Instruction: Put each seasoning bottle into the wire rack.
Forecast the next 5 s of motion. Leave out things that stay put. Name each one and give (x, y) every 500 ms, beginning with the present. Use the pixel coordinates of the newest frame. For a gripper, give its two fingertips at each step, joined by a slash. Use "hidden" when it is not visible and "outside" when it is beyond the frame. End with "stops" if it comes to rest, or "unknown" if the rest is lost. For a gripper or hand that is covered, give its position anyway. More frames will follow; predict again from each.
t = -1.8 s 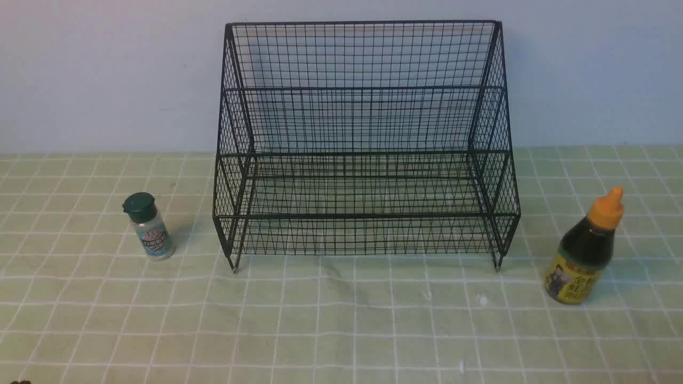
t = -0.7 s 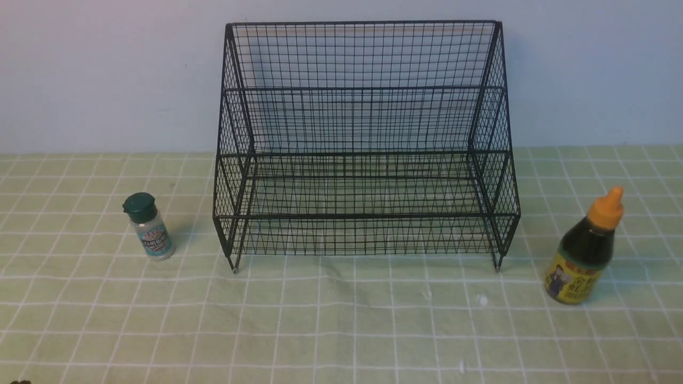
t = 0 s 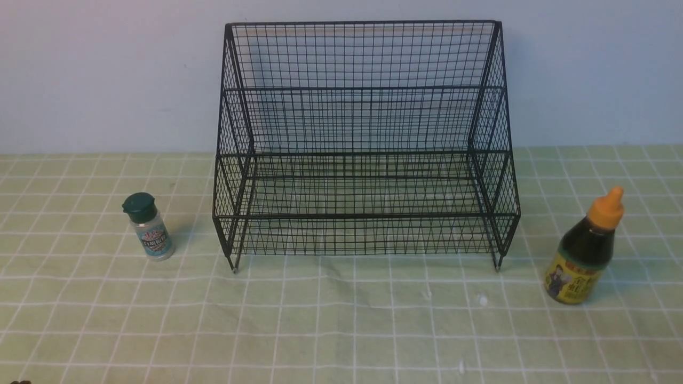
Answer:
dark sauce bottle with orange cap: (583, 250) (583, 250) (583, 250) (583, 250) (583, 250) (602, 236) (579, 95) (529, 104) (474, 158) (440, 189) (440, 189)
robot's right gripper: outside outside (667, 173)/(672, 173) (639, 169)/(664, 171) (575, 203)/(629, 199) (596, 223)/(625, 220) (628, 19)/(661, 17) (486, 91)/(511, 85) (456, 150)/(477, 145) (437, 153)/(472, 141) (556, 16)/(557, 16)

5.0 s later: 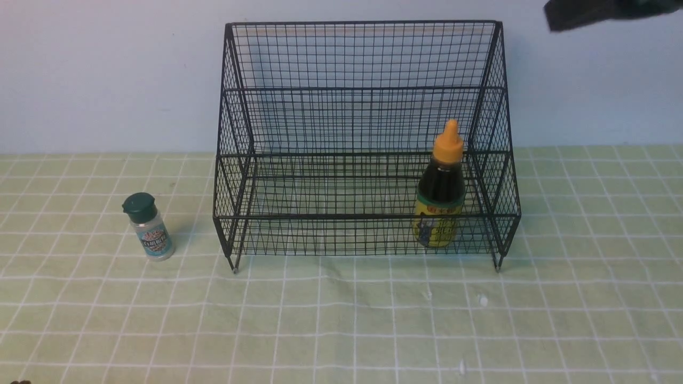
robot's left gripper: outside outside outside outside outside outside outside outside outside outside (86, 210)/(86, 210)
robot's right gripper: (556, 16)/(557, 16) outside outside outside outside stops

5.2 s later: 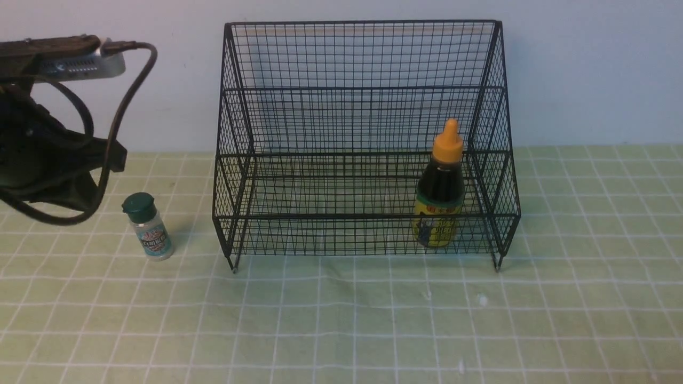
small shaker with green cap: (149, 226) (149, 226) (143, 232) (130, 221) (128, 156) (240, 162) (250, 191) (258, 213) stops
robot's left gripper: (95, 201)/(96, 201) (97, 174)/(145, 174) (121, 205)/(167, 205) (118, 226)/(146, 228) (106, 117)/(141, 121) (235, 146)/(264, 154) (253, 196)/(278, 204) (246, 178)/(281, 189) (130, 44)/(132, 44) outside outside

